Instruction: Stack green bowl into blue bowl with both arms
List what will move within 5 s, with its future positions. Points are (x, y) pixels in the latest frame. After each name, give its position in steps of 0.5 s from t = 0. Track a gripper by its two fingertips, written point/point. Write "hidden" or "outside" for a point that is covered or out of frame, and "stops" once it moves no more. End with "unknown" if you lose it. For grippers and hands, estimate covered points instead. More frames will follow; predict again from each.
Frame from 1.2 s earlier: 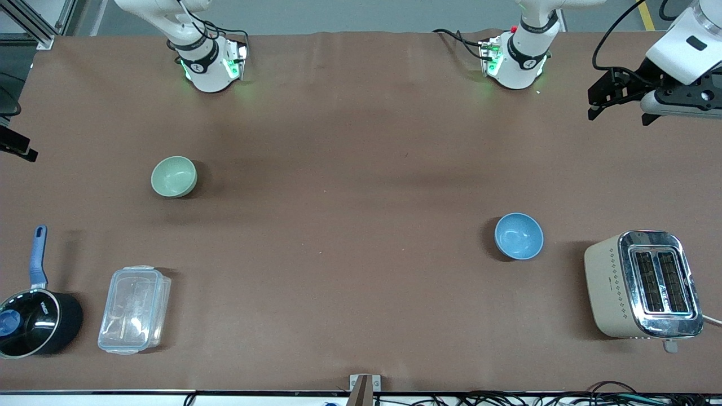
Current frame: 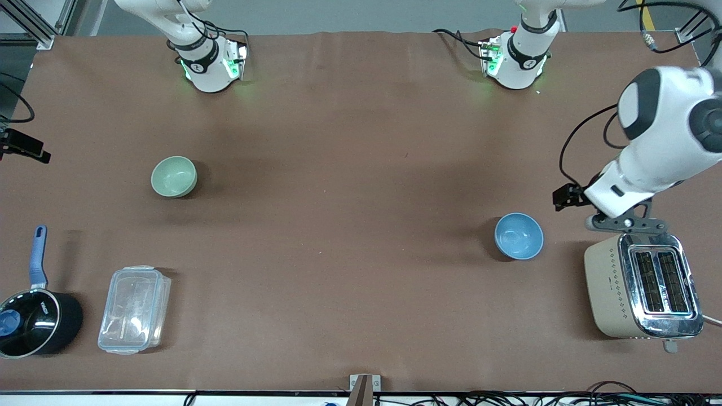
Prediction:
green bowl: (174, 177) (174, 177) (174, 177) (174, 177) (174, 177) (174, 177) (172, 178) (168, 181) (164, 187) (225, 195) (288, 204)
blue bowl: (519, 236) (516, 235) (513, 233) (509, 232) (447, 220) (381, 203) (342, 197) (341, 205) stops
robot's left gripper: (558, 209)/(598, 213) (534, 228)/(568, 232) (526, 233)/(548, 235) (531, 237)/(533, 237) (477, 228)/(479, 228) (393, 197)/(395, 197) (359, 195)/(361, 195) (352, 207)/(365, 203) (407, 240)/(440, 229) (512, 218)/(555, 209) (573, 161)/(623, 157)
robot's right gripper: (4, 157)/(48, 160) (37, 167)/(73, 171) (83, 177)/(112, 180) (118, 174)/(143, 175) (139, 173)/(157, 174) (152, 173)/(157, 173) (155, 174)/(157, 174) (146, 178)/(147, 178) (144, 185)/(145, 185) (208, 191)/(209, 192) (274, 200)/(276, 201)

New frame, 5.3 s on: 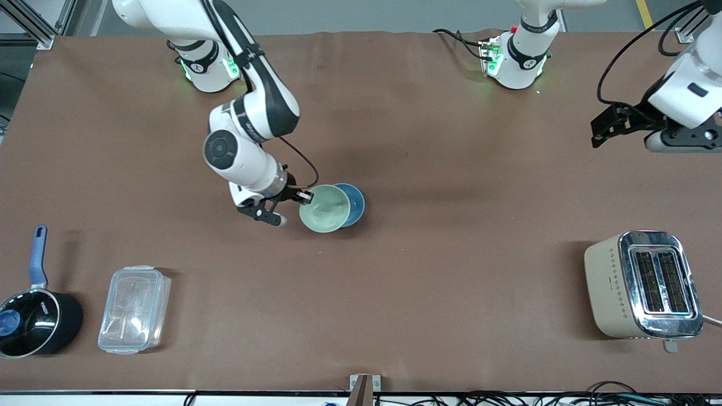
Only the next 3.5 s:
green bowl: (325, 209) (335, 204) (341, 203) stops
robot's right gripper: (303, 201)/(304, 201) (320, 194)/(322, 194) (319, 194)/(321, 195) (318, 196)/(323, 198) (293, 199)/(316, 207) (184, 200)/(216, 210) (113, 196)/(145, 206) (74, 188)/(106, 195)

